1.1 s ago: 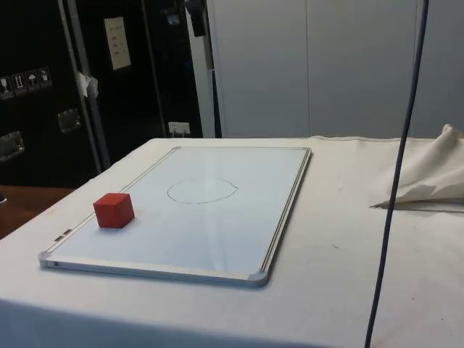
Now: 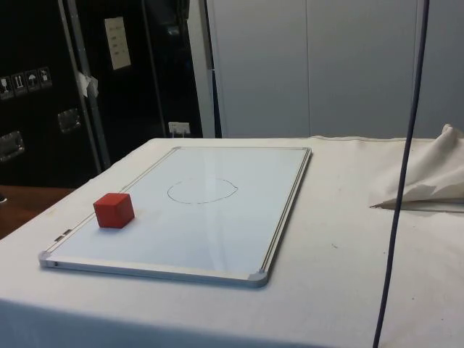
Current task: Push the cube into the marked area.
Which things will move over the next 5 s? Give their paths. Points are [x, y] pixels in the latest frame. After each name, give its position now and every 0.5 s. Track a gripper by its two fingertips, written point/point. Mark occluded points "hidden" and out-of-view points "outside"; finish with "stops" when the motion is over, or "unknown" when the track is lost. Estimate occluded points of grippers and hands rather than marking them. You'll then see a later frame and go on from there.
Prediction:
red cube: [114, 210] [114, 210] [114, 210] [114, 210] [114, 210] [114, 210] [114, 210] [114, 210] [115, 210] [115, 210] [123, 212]
black robot gripper: [175, 45]/[178, 43] [143, 53]/[146, 52] [114, 74]/[117, 72] [84, 97]/[87, 95] [66, 129]/[69, 128] [57, 162]/[59, 160] [57, 191]/[60, 190] [75, 203]/[78, 202] [86, 208]/[89, 206] [96, 213]/[99, 211] [103, 215]/[106, 213]

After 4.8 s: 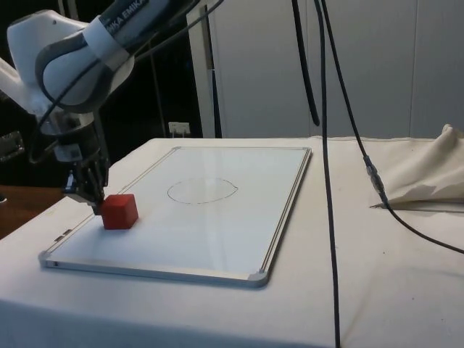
red cube: [120, 212] [131, 212] [143, 212] [156, 212] [171, 209] [184, 204] [193, 195] [198, 185] [201, 181] stops
black robot gripper: [99, 214]/[102, 212] [110, 217]/[113, 215] [121, 218]/[124, 216] [135, 219]/[138, 217] [155, 222]/[159, 220] [176, 219]/[179, 217] [191, 209]/[194, 207] [199, 198]/[202, 196] [200, 185]/[202, 183] [195, 176]/[198, 174] [187, 175]/[190, 173]

